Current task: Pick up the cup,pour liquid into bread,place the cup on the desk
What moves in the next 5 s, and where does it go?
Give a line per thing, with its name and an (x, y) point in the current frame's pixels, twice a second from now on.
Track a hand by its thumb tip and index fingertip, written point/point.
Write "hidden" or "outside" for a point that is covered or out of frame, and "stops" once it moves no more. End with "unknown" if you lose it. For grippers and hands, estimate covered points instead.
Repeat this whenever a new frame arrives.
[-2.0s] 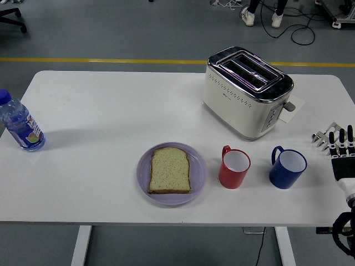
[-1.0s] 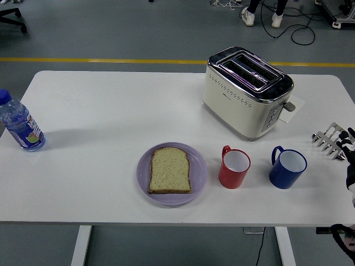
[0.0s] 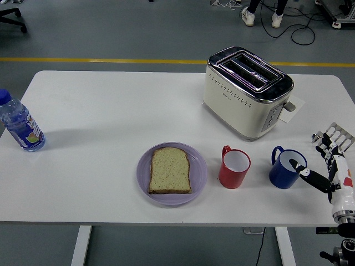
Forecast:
blue mug: (288, 168) (288, 168) (288, 168) (288, 168) (288, 168) (288, 167) (289, 166) (291, 166) (298, 165) (306, 157) (315, 139)
five-fingered robot hand: (291, 161)/(325, 134) (285, 169)/(317, 143) (279, 171)/(311, 147) (276, 170)/(308, 147) (272, 168)/(304, 145) (270, 166)/(302, 144) (270, 165)/(302, 145) (275, 162)/(302, 150) (285, 158)/(310, 151) (293, 150)/(319, 144) (300, 134)/(329, 126)

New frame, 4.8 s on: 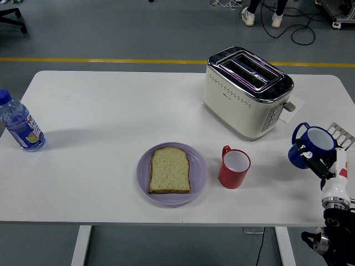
blue mug: (312, 146) (320, 129) (314, 121) (290, 112) (266, 103) (244, 99) (225, 103) (214, 109) (210, 111) stops
five-fingered robot hand: (297, 141)/(325, 134) (305, 123)/(334, 116) (296, 116)/(325, 104) (270, 112)/(297, 93) (246, 110)/(270, 85) (226, 112)/(244, 81) (210, 120)/(221, 85) (203, 128)/(205, 91) (202, 129)/(197, 93) (202, 131)/(194, 97) (204, 129)/(194, 96)

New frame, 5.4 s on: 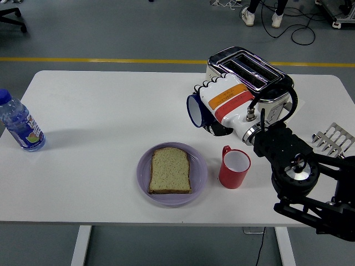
blue mug: (209, 108) (219, 98) (239, 88) (269, 88) (294, 105) (306, 122) (304, 138) (301, 152) (302, 160) (303, 164) (302, 166)
five-fingered robot hand: (203, 126)/(195, 90) (204, 116)/(215, 79) (220, 92)/(249, 70) (250, 86)/(283, 72) (276, 101)/(308, 89) (289, 119)/(319, 109) (287, 136)/(317, 125) (285, 150)/(314, 139) (287, 158)/(315, 147) (288, 161)/(315, 150) (287, 163)/(314, 151)

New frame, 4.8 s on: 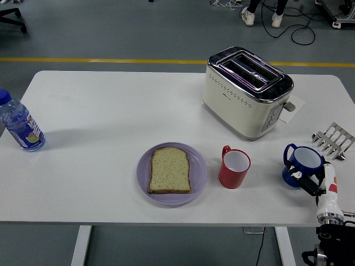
five-fingered robot hand: (287, 163)/(315, 151) (286, 163)/(313, 151) (283, 163)/(312, 151) (283, 163)/(311, 151) (283, 163)/(308, 149) (281, 165)/(307, 146) (282, 166)/(313, 142) (286, 160)/(318, 130) (300, 144)/(327, 113) (335, 122)/(346, 97) outside

